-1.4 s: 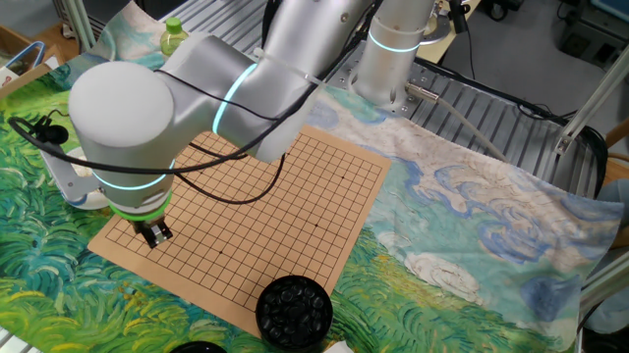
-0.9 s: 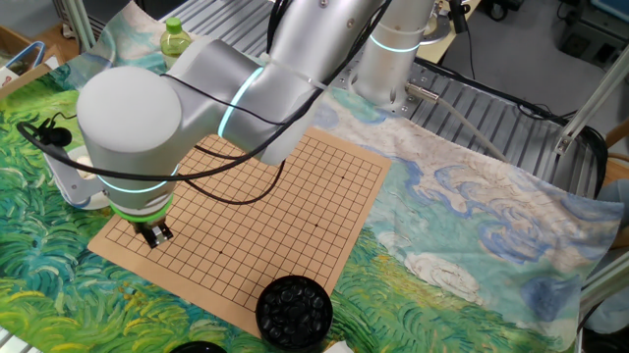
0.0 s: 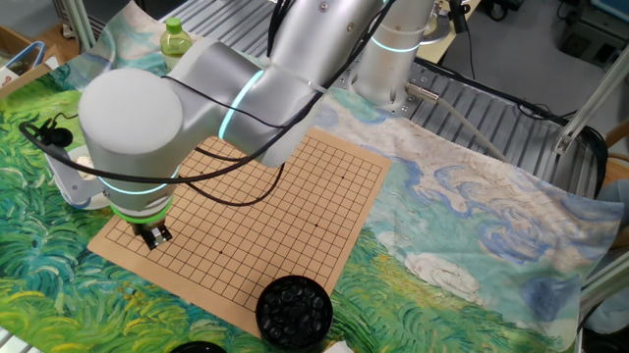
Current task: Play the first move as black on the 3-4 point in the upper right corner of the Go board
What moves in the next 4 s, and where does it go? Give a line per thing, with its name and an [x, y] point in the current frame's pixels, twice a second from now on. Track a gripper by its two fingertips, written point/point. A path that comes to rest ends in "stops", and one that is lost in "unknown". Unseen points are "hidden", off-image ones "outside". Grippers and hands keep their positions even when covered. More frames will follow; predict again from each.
gripper: [147, 233]/[147, 231] [151, 239]/[143, 226] [152, 239]/[143, 222] [143, 230]/[136, 217] [136, 216]/[136, 216] [135, 214]/[135, 214] [136, 214]/[136, 214] [138, 202]/[138, 202] [151, 177]/[151, 177]

